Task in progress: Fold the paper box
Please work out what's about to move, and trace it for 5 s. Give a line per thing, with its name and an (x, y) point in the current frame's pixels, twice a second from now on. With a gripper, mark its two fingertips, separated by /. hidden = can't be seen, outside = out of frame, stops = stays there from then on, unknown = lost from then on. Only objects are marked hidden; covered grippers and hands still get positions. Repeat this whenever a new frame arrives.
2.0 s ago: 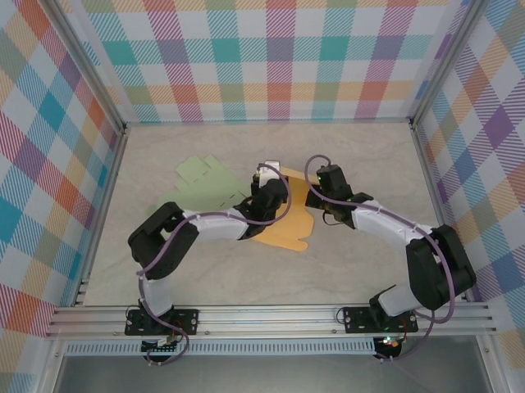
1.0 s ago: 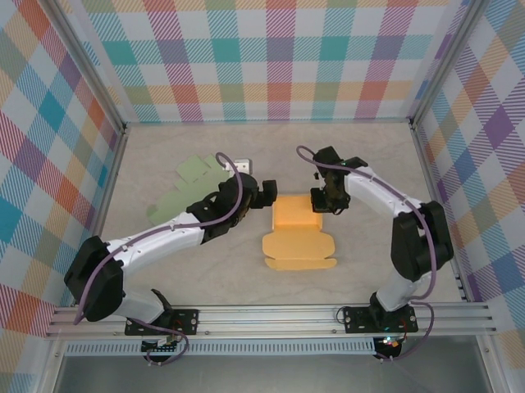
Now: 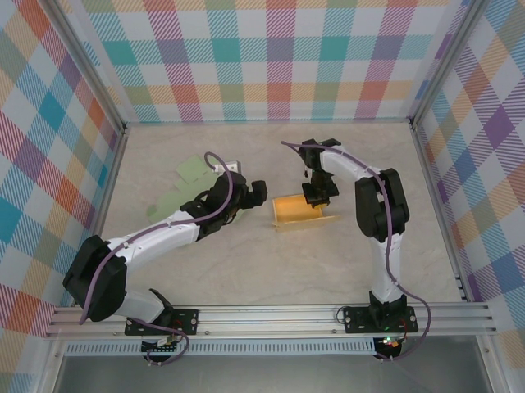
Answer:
orange paper box: (299, 212) (298, 213) (299, 212) (296, 213) (294, 214) (294, 214) (296, 214) (303, 212) (310, 210) (317, 203) (321, 200)
robot's left gripper: (230, 188)/(258, 185) (230, 187)/(259, 183) (217, 185)/(246, 179) (217, 186)/(246, 181) (225, 183)/(250, 180) (247, 177)/(261, 177) (260, 189)/(266, 189) (264, 199)/(268, 198) (285, 226)/(289, 226) (277, 206)/(284, 207) (273, 190)/(278, 190)
robot's right gripper: (318, 207)/(319, 207) (318, 207)/(319, 207) (318, 207)/(319, 206) (312, 210)/(325, 205) (305, 195)/(325, 189) (331, 202)/(365, 203) (326, 251)/(339, 256) (320, 227)/(328, 233) (325, 197)/(331, 202) (350, 189)/(360, 197) (356, 231)/(368, 241)

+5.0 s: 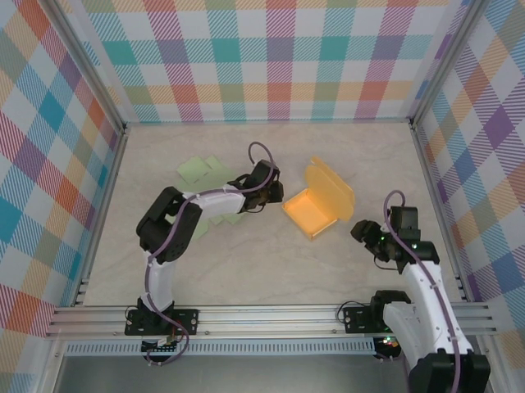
orange paper box: (321, 200) (322, 202) (320, 202) (315, 203) (310, 203) (308, 203) (308, 201) (306, 198) (303, 195) (300, 192) (298, 189)
robot's left gripper: (273, 191)/(279, 190) (278, 201)/(282, 201) (286, 220)/(289, 220) (269, 220)/(275, 220) (255, 191)/(274, 196) (265, 190)/(279, 197) (272, 190)/(279, 193) (278, 187)/(278, 187) (278, 182)/(278, 183) (280, 180)/(280, 180) (278, 177)/(278, 177)
robot's right gripper: (355, 231)/(367, 242) (334, 230)/(344, 245) (329, 209)/(337, 221) (329, 205)/(340, 215) (340, 188)/(359, 194) (329, 182)/(345, 182) (324, 179)/(337, 178) (325, 180)/(333, 180) (322, 183)/(329, 183) (318, 184)/(324, 184) (318, 184)/(320, 185)

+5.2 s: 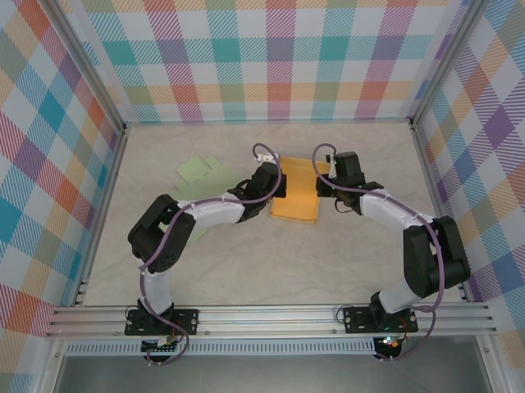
orange paper box: (298, 189) (299, 181) (298, 181) (297, 186) (295, 198) (295, 208) stops
robot's left gripper: (279, 176)/(279, 176) (280, 170)/(280, 170) (277, 174)/(277, 174) (277, 180)/(278, 180) (275, 191)/(278, 191) (269, 205)/(286, 207) (254, 214)/(277, 218) (236, 217)/(262, 221) (225, 197)/(258, 199) (236, 169)/(269, 170) (251, 180)/(280, 183)
robot's right gripper: (318, 183)/(321, 183) (316, 171)/(320, 171) (314, 177)/(318, 177) (315, 184)/(318, 184) (313, 194)/(317, 194) (312, 207)/(316, 206) (311, 207)/(316, 206) (309, 210)/(322, 208) (308, 207)/(335, 206) (315, 176)/(345, 179) (316, 185)/(344, 191)

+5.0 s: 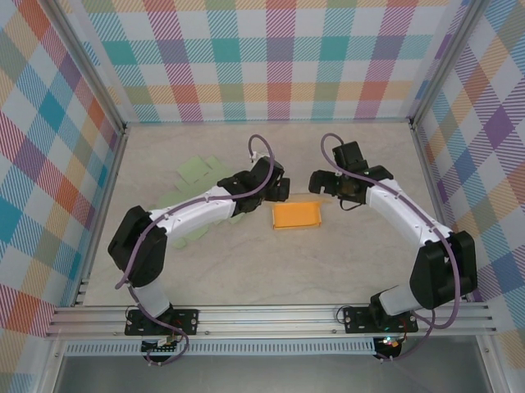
robot's left gripper: (251, 180)/(280, 183) (250, 195)/(276, 197) (248, 207)/(272, 208) (248, 213)/(270, 213) (251, 211)/(271, 211) (258, 206)/(271, 206) (265, 205)/(269, 205) (264, 202)/(266, 202) (264, 202)/(266, 201) (260, 203)/(272, 200) (249, 186)/(271, 197)
robot's right gripper: (315, 186)/(344, 191) (313, 203)/(341, 208) (312, 211)/(339, 217) (312, 220)/(336, 226) (310, 210)/(335, 218) (308, 202)/(329, 214) (306, 206)/(322, 219) (302, 204)/(315, 217) (301, 201)/(308, 209) (303, 202)/(307, 208) (310, 195)/(313, 203)

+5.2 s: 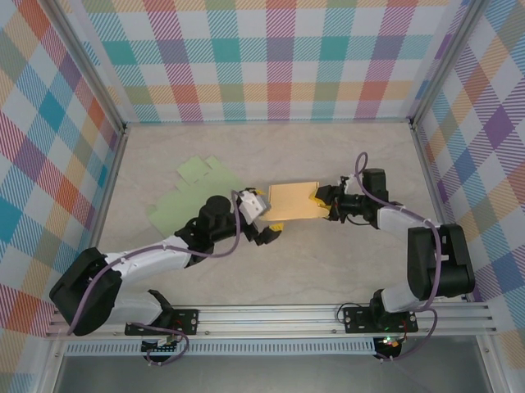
orange paper box: (294, 202) (294, 205) (294, 208) (295, 210) (298, 218) (299, 227) (303, 225) stops
robot's left gripper: (265, 197)/(281, 223) (267, 198)/(275, 227) (266, 199)/(272, 221) (269, 210)/(271, 220) (272, 215)/(273, 226) (272, 224)/(273, 234) (275, 220)/(277, 238) (275, 215)/(277, 235) (276, 213)/(279, 229) stops
robot's right gripper: (310, 198)/(313, 206) (311, 202)/(314, 211) (311, 203)/(313, 213) (310, 205)/(313, 217) (315, 201)/(321, 222) (332, 198)/(343, 218) (338, 206)/(350, 212) (326, 211)/(344, 214) (318, 208)/(334, 208) (321, 217)/(330, 217) (323, 218)/(327, 219)

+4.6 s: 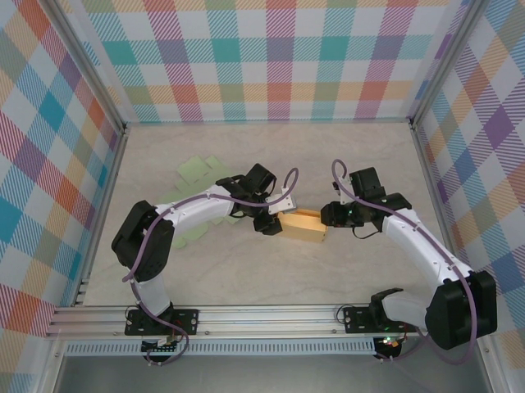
robot's left gripper: (276, 215)/(279, 227) (276, 214)/(280, 226) (276, 215)/(280, 227) (275, 215)/(280, 227) (275, 216)/(280, 228) (275, 217)/(280, 230) (271, 206)/(282, 231) (261, 191)/(277, 211) (259, 197)/(271, 210) (261, 199)/(271, 209) (270, 203)/(272, 205)

